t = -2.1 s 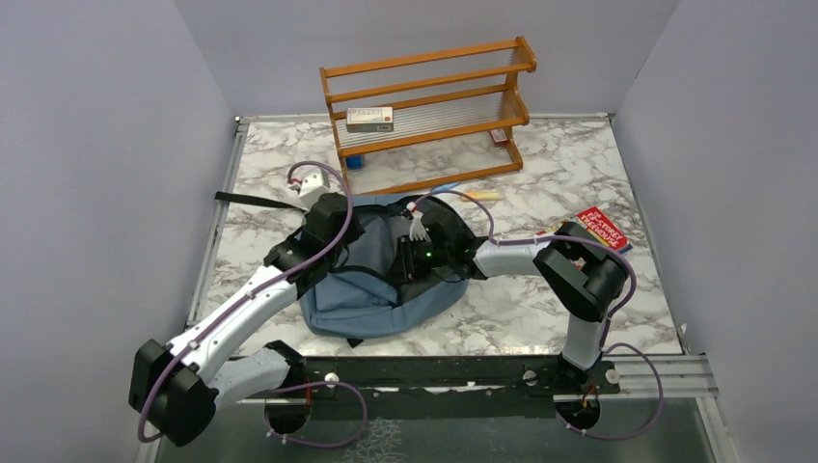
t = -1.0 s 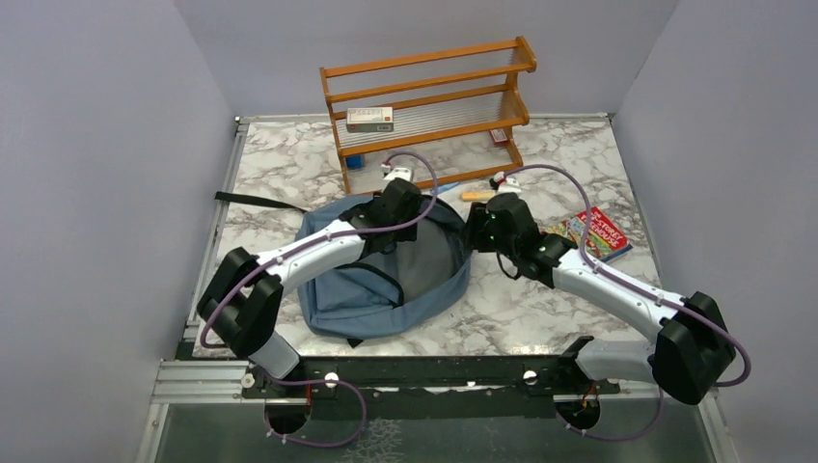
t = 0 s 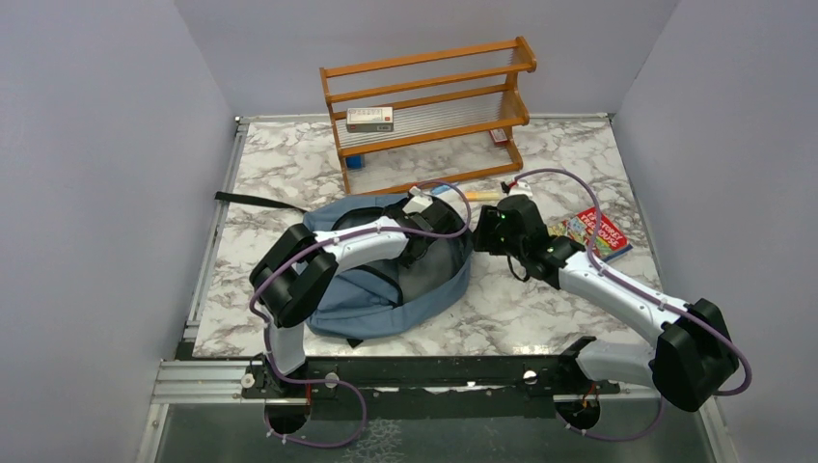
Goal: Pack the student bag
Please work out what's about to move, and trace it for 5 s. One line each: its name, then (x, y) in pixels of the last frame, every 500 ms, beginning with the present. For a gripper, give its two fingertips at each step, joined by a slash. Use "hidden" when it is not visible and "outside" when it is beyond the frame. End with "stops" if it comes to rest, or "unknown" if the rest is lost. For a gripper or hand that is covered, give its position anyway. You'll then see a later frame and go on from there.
blue backpack: (382, 267) (381, 265) (389, 256) (379, 248) (375, 248) (372, 233) (376, 239) (372, 243) (371, 250) stops
robot's left gripper: (373, 242)/(393, 250) (379, 247)/(380, 248) (383, 221)/(383, 221) (353, 205)/(353, 205) (353, 207)/(353, 207) (355, 185)/(355, 185) (368, 205)/(368, 205) (366, 216)/(366, 216) (356, 220)/(366, 219) (360, 196)/(378, 196) (370, 187)/(388, 187)
robot's right gripper: (473, 235)/(491, 236) (473, 236)/(491, 237) (468, 232)/(486, 233) (474, 219)/(496, 220) (477, 219)/(499, 221) (475, 226)/(497, 227) (468, 228)/(486, 227) (444, 246)/(455, 245) (448, 248)/(461, 247) (472, 222)/(494, 224) (513, 207)/(541, 219)

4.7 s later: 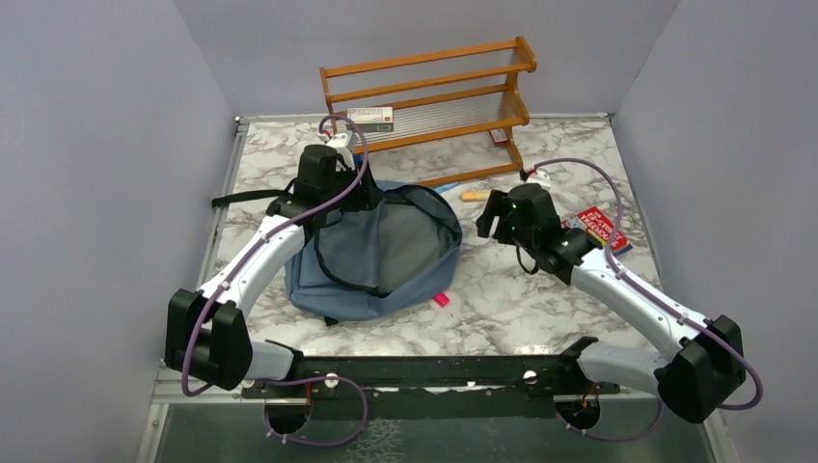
red paperback book: (584, 238) (582, 239) (579, 240) (576, 242) (574, 238) (572, 235) (547, 216) (524, 211) stops
blue paperback book: (588, 243) (585, 244) (582, 246) (579, 247) (577, 243) (574, 240) (551, 221) (531, 215) stops
robot's left gripper: (364, 194)/(382, 194) (374, 188)/(392, 189) (376, 196)/(393, 199) (379, 201)/(396, 203) (380, 204)/(397, 206) (381, 207)/(398, 210) (381, 208)/(398, 210) (395, 197)/(412, 200) (471, 178)/(486, 181) (480, 186)/(498, 189) (483, 202)/(501, 203)
robot's right gripper: (480, 220)/(507, 225) (550, 194)/(577, 214) (615, 196)/(629, 228) (609, 208)/(620, 241) (599, 247)/(601, 278) (592, 239)/(595, 270) (563, 215)/(575, 241) (537, 210)/(554, 229) (545, 212)/(567, 229) (527, 222)/(544, 234) (530, 220)/(540, 228)

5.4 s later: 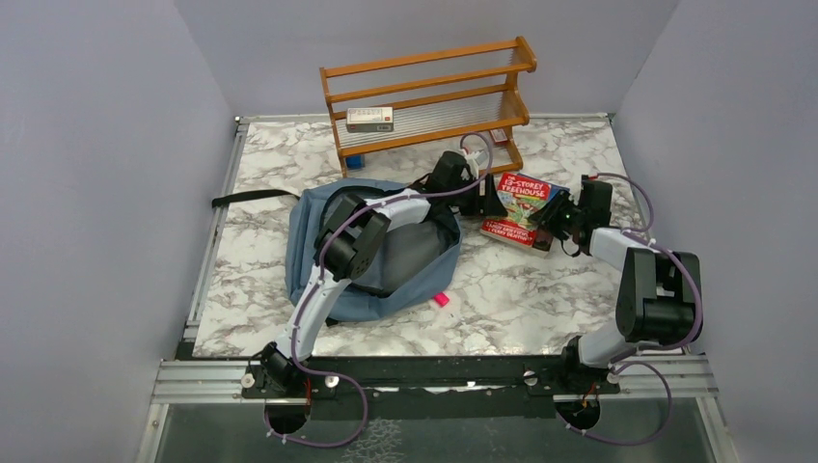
red paperback book: (519, 211) (515, 195) (510, 178) (473, 191) (446, 222) (445, 239) (447, 237) (454, 212) (468, 191) (484, 187) (491, 184)
robot's left gripper: (489, 212)/(505, 212) (498, 209)/(500, 209) (498, 181)/(501, 182) (450, 181)/(453, 185) (422, 216)/(425, 220) (422, 236)/(424, 241) (423, 231)/(424, 236) (418, 208)/(425, 224) (380, 179)/(406, 198) (374, 207)/(398, 223) (369, 221)/(390, 236)
robot's right gripper: (530, 219)/(538, 224) (534, 222)/(543, 229) (551, 188)/(567, 196) (525, 177)/(538, 171) (486, 210)/(487, 178) (470, 218)/(467, 184) (463, 234)/(461, 216) (461, 226)/(461, 221) (482, 192)/(486, 190) (493, 187)/(497, 186) (497, 188)/(501, 188)

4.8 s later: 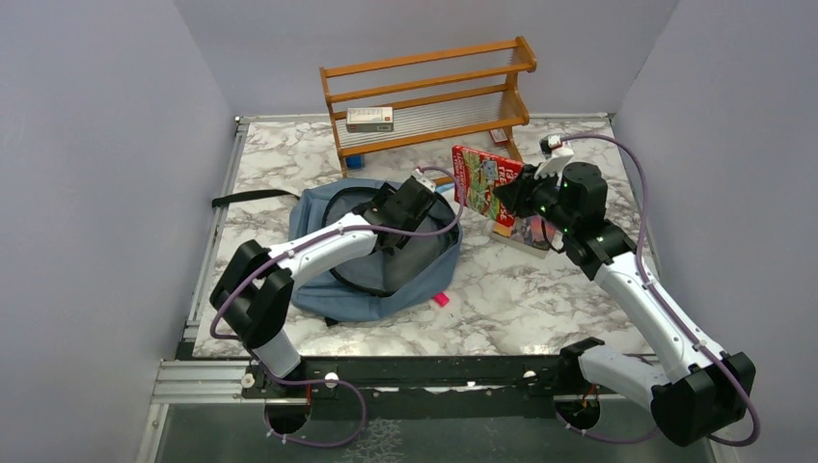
red paperback book: (488, 184) (496, 183) (500, 182) (476, 188) (430, 211) (405, 228) (378, 230) (361, 229) (353, 231) stops
robot's left gripper: (372, 215)/(393, 230) (368, 226)/(381, 235) (374, 230)/(374, 230) (366, 216)/(366, 216) stops
robot's right gripper: (496, 188)/(500, 188) (502, 188)/(507, 188) (506, 187)/(510, 187) (483, 189)/(486, 190) (440, 213)/(443, 214) (413, 228)/(416, 230) (383, 231)/(386, 233) (357, 228)/(359, 230) (354, 233)/(363, 237) (365, 229)/(386, 235) (393, 219)/(419, 220)

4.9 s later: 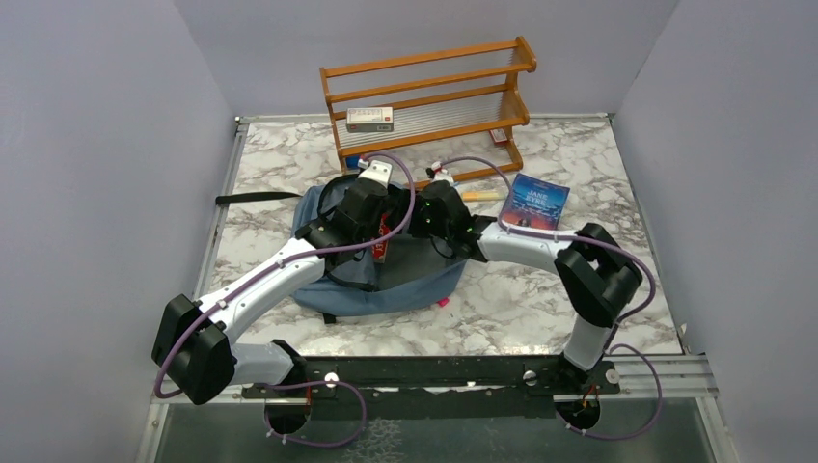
robot's left gripper: (368, 214)/(368, 214) (365, 212)/(371, 213) (383, 184)/(401, 188) (435, 182)/(451, 187) (476, 182)/(491, 186) (482, 185)/(499, 188) (484, 192)/(505, 195) (483, 201)/(507, 203) (498, 215)/(519, 215) (504, 219)/(519, 218) (510, 222)/(515, 221)
robot's right gripper: (386, 221)/(411, 224) (432, 204)/(461, 204) (528, 193)/(558, 208) (553, 207)/(579, 228) (537, 214)/(559, 233) (540, 214)/(554, 226) (551, 218)/(551, 219) (556, 223)/(556, 224) stops

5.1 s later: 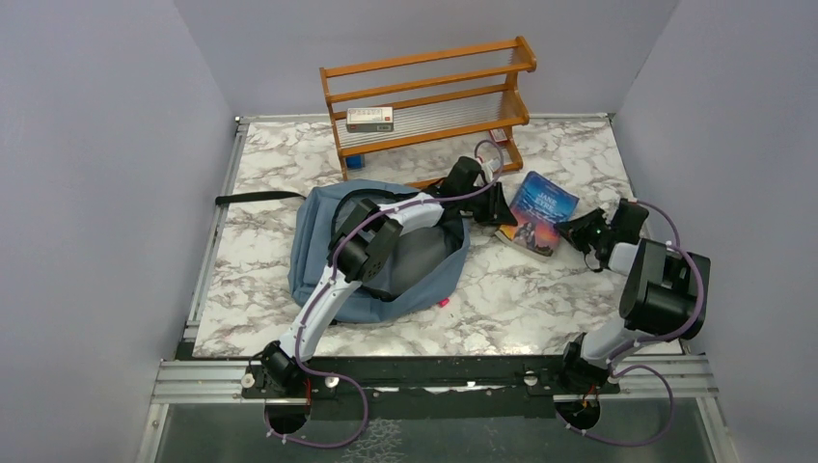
blue paperback book: (537, 214) (543, 214) (510, 192) (454, 154) (442, 190) (436, 213) (441, 213) (444, 212) (444, 200) (451, 186) (478, 194)
robot's left gripper: (510, 223)/(515, 222) (518, 212)/(523, 213) (493, 170)/(499, 173) (439, 131)/(445, 134) (424, 167)/(429, 172) (425, 179)/(428, 186) (431, 177)/(433, 185) (433, 174)/(435, 181) (430, 169)/(433, 176) (414, 148)/(432, 170) (376, 153)/(411, 166)
robot's right gripper: (556, 226)/(558, 229) (566, 202)/(580, 219) (582, 172)/(603, 187) (537, 171)/(554, 169) (506, 186)/(518, 167) (484, 212)/(488, 182) (470, 222)/(469, 195) (461, 225)/(457, 210) (458, 221)/(455, 216) (463, 213)/(463, 207) (482, 208)/(488, 210)

